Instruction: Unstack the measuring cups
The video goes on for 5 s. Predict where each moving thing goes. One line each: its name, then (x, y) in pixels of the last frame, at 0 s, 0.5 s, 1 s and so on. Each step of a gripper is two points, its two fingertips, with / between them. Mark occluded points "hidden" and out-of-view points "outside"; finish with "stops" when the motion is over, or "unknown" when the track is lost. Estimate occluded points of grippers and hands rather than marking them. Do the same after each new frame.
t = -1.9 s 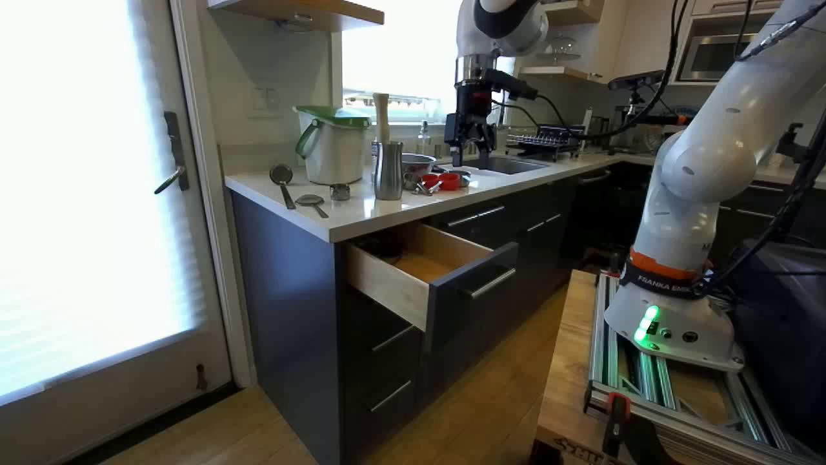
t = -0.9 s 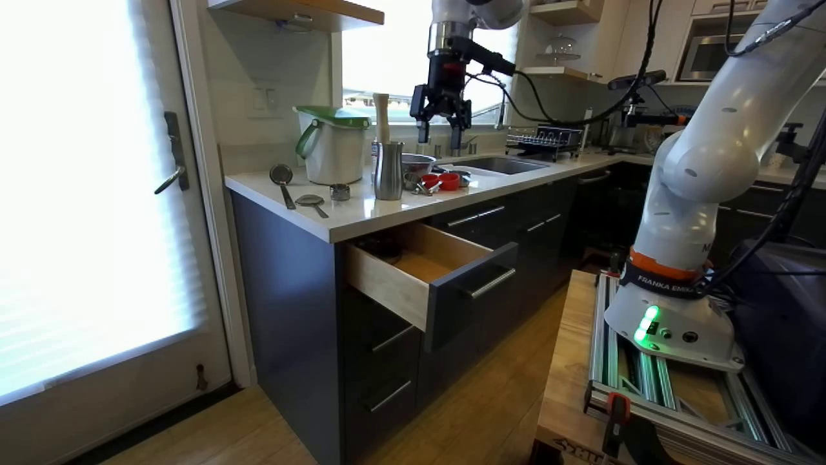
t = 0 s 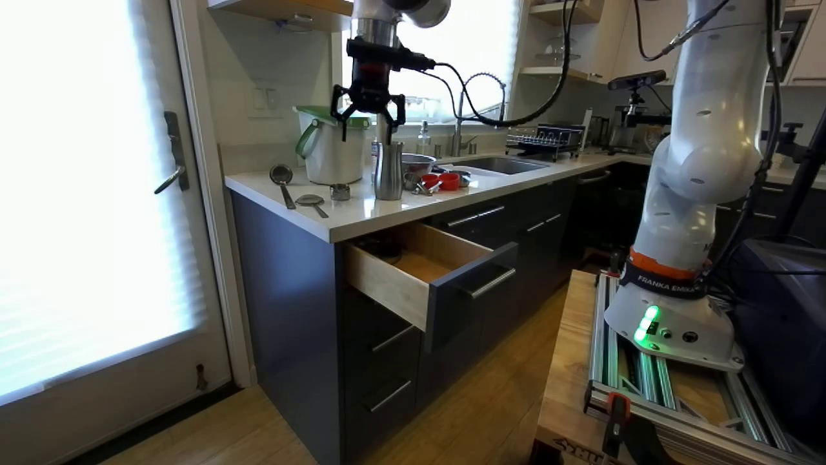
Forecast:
gripper: (386, 145)/(346, 142) (368, 167)/(329, 166) (362, 176)/(326, 176) (362, 178)/(325, 179) (362, 188)/(327, 189) (356, 191)/(323, 192) (353, 195)/(324, 196) (349, 197)/(324, 198) (343, 198)/(328, 198) stops

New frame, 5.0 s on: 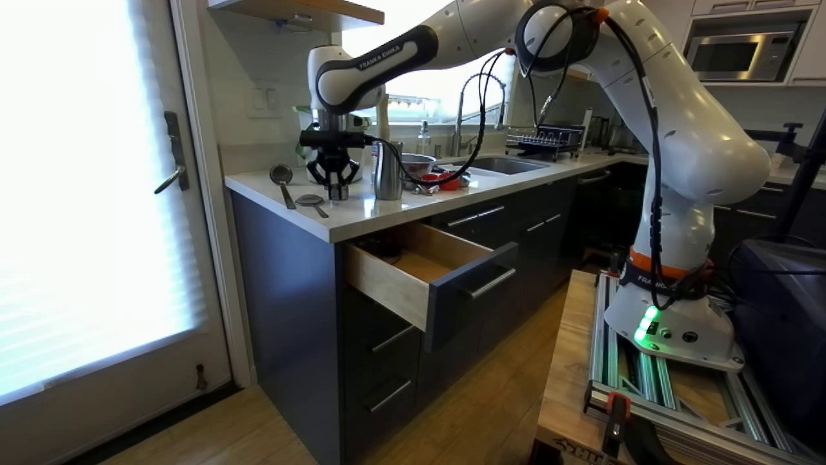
small steel measuring cup: (338, 190) (341, 179) (346, 175) (351, 177) (356, 183) (359, 189) stops
gripper: (340, 198)/(333, 198) (342, 185)/(334, 185) (350, 179)/(342, 180) (351, 181)/(343, 181) (360, 189)/(353, 190) (364, 196)/(357, 196) (366, 198)/(356, 199) (372, 190)/(344, 191) (378, 181)/(345, 183) (408, 174)/(375, 177) (441, 172)/(408, 174)

